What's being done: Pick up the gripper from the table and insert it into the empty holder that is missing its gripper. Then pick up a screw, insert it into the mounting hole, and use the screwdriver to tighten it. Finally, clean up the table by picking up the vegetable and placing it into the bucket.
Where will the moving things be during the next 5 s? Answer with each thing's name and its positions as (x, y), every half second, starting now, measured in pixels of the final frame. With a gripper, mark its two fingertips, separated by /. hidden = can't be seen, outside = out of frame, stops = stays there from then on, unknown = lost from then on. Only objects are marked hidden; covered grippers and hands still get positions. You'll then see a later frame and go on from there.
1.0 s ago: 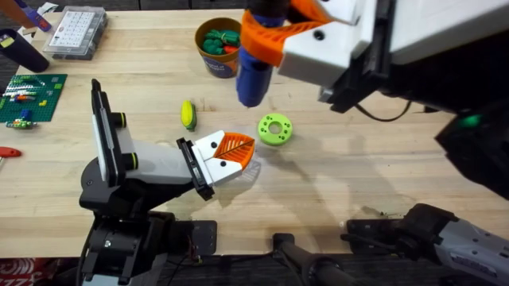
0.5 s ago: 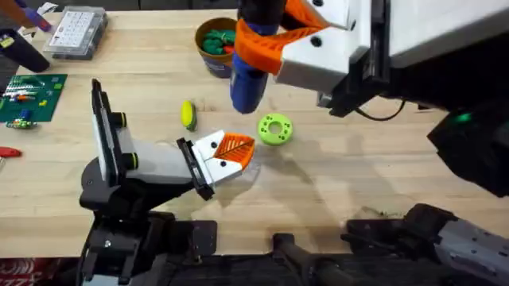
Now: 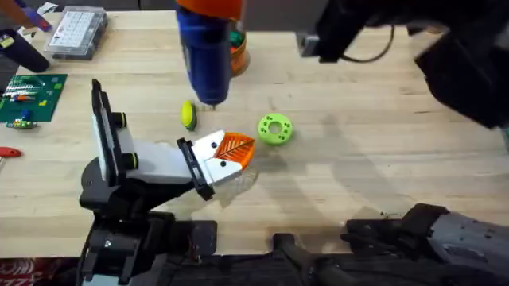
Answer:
blue electric screwdriver: (204, 10) (190, 16) (180, 32) (184, 44) (188, 57) (187, 64) (187, 71) (187, 75) stops
robot's right gripper: outside outside outside (132, 36)/(131, 34) (163, 78)/(163, 77) (167, 83)/(167, 82) (166, 86)/(166, 85) stops

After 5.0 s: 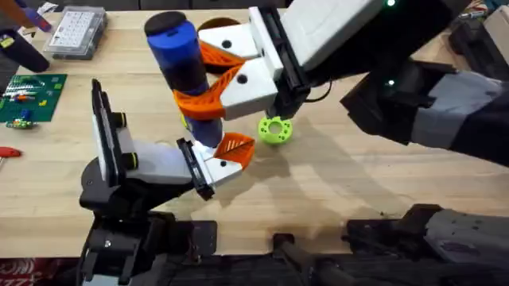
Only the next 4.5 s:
blue electric screwdriver: (187, 78) (187, 79) (187, 78) (180, 64) (204, 46) (287, 45) (325, 58) (332, 79) (334, 86) (336, 92)
robot's right gripper: (167, 87)/(166, 86) (167, 88)/(167, 87) (168, 89)/(168, 88) (155, 70)/(155, 69) (170, 33)/(170, 33) (287, 43)/(287, 42) (306, 55)/(306, 54) (315, 77)/(315, 77) (317, 93)/(317, 93) (320, 94)/(320, 94)

